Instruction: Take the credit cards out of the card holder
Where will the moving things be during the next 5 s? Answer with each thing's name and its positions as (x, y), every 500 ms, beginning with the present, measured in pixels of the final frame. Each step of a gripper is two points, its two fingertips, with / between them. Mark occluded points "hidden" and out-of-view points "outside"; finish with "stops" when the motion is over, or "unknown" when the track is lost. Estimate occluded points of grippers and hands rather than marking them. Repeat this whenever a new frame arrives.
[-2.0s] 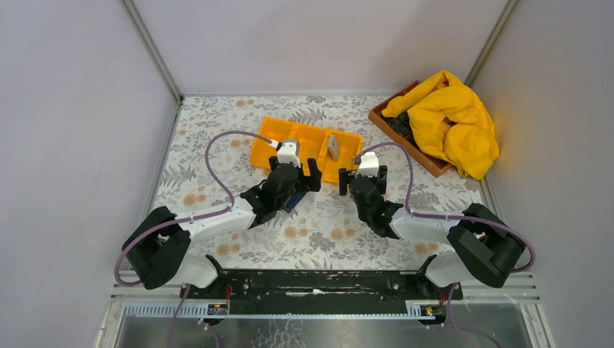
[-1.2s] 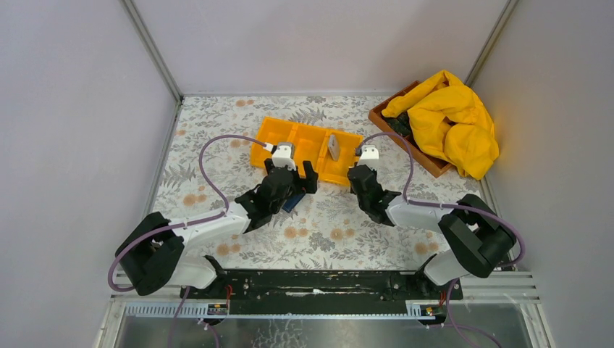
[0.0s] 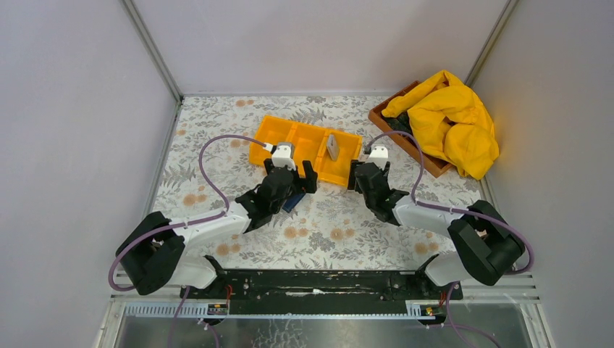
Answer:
robot's right gripper: (354, 174)/(373, 175) (346, 140)/(364, 142) (350, 146)/(363, 147) (354, 150)/(365, 151) (355, 154)/(360, 154) (357, 152)/(360, 152) (355, 146)/(358, 147) (353, 143)/(356, 143) (351, 144)/(354, 144) (347, 139)/(360, 138) (351, 150)/(375, 149)

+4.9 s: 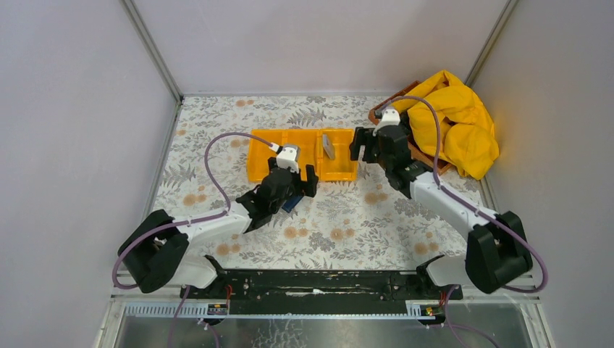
blue card holder: (290, 197) (289, 197) (288, 197) (295, 198) (317, 203) (327, 206) stops
robot's left gripper: (294, 172)/(317, 177) (289, 179)/(311, 187) (279, 189)/(302, 196) (285, 194)/(307, 202) (307, 204)/(324, 212) (325, 202)/(342, 213) (320, 207)/(321, 208) (307, 210)/(323, 216) (306, 217)/(321, 222) (311, 214)/(325, 217) (307, 209)/(324, 212)
robot's right gripper: (351, 146)/(373, 145) (355, 169)/(380, 167) (354, 172)/(378, 170) (354, 172)/(378, 170) (354, 171)/(379, 170) (356, 171)/(380, 169) (355, 183)/(355, 183) (336, 194)/(348, 192) (331, 197)/(341, 195) (337, 197)/(338, 197) (343, 218)/(343, 218)

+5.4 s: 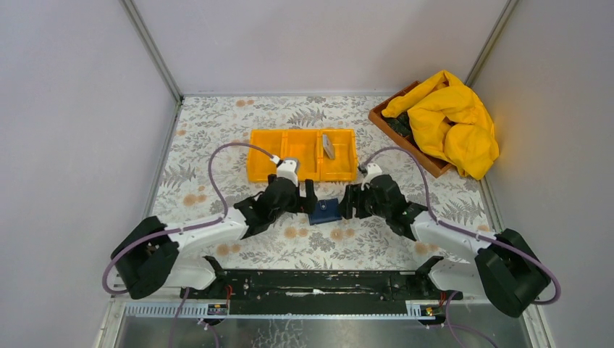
robot's left gripper: (293, 195)/(317, 199) (261, 186)/(287, 185) (252, 187)/(278, 184) (253, 188)/(278, 185) (254, 188)/(279, 185) (256, 189)/(281, 186) (264, 190)/(289, 190) stops
robot's right gripper: (337, 208)/(352, 204) (310, 204)/(330, 194) (315, 209)/(325, 202) (322, 203)/(322, 203) (324, 193)/(324, 193) (324, 198)/(324, 198) (325, 198)/(325, 198) (327, 202)/(327, 202) (328, 204)/(328, 204) (319, 197)/(319, 197) (311, 190)/(311, 190)

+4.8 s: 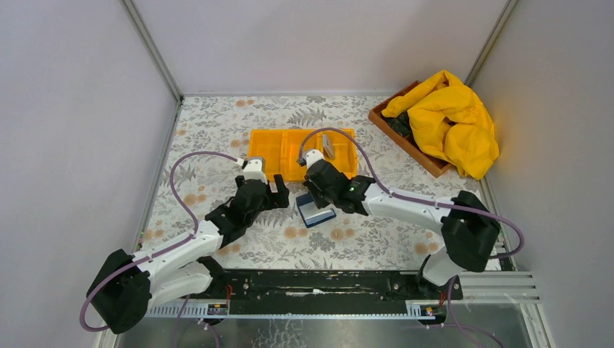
blue card holder: (316, 209) (315, 208) (314, 207) (317, 210) (325, 216) (320, 209) (318, 205) (320, 207) (321, 209) (325, 211) (335, 213)
robot's left gripper: (264, 191)/(289, 191) (264, 190)/(289, 190) (264, 190)/(289, 190) (265, 190)/(289, 190) (271, 191)/(290, 191) (284, 192)/(284, 192) (285, 193)/(285, 193) (303, 220)/(303, 220) (297, 206)/(309, 209) (302, 202)/(313, 207) (318, 204)/(318, 204)
robot's right gripper: (316, 195)/(316, 195) (307, 189)/(307, 188) (300, 201)/(310, 194) (309, 209)/(312, 206) (321, 211)/(325, 208) (314, 200)/(318, 197) (316, 200)/(320, 198) (317, 203)/(320, 201) (318, 208)/(322, 206) (318, 209)/(322, 207) (323, 210)/(327, 208)

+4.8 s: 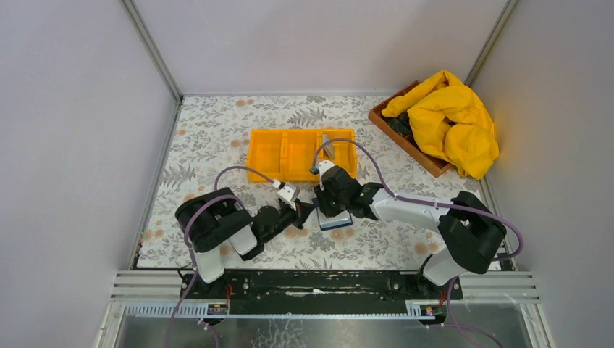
blue card holder: (333, 212) (337, 213) (341, 213) (342, 212) (342, 211) (340, 207) (328, 203) (318, 223) stops
robot's left gripper: (315, 205)/(315, 205) (321, 205)/(321, 205) (324, 206)/(324, 206) (326, 206)/(326, 206) (328, 204)/(328, 204) (327, 203)/(327, 203) (321, 195)/(322, 195) (309, 196)/(320, 201) (309, 206)/(311, 207) (306, 213)/(309, 214) (296, 215)/(309, 217)
robot's right gripper: (322, 209)/(325, 207) (328, 207)/(332, 205) (336, 199)/(347, 192) (334, 202)/(351, 191) (337, 209)/(352, 197) (343, 198)/(343, 198) (335, 196)/(335, 196) (334, 221)/(334, 221) stops

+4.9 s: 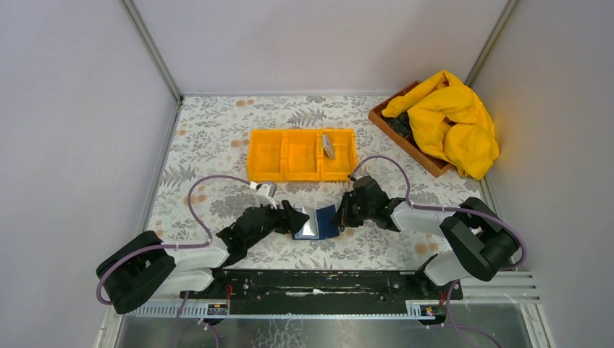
blue card holder: (316, 223) (316, 223) (317, 223) (324, 222) (331, 222) stops
robot's left gripper: (295, 214)/(309, 216) (300, 219)/(308, 220) (310, 216)/(314, 217) (317, 215)/(321, 216) (318, 220)/(322, 221) (325, 220)/(327, 221) (338, 211)/(339, 212) (339, 213)/(340, 213) (338, 213)/(339, 213) (330, 199)/(331, 199) (304, 204)/(319, 205)
robot's right gripper: (332, 223)/(332, 223) (332, 223)/(332, 223) (333, 224)/(333, 224) (338, 223)/(338, 223) (347, 220)/(351, 220) (348, 221)/(349, 221) (345, 223)/(346, 223) (347, 219)/(357, 219) (351, 213)/(351, 213) (346, 218)/(346, 218) (337, 218)/(337, 218)

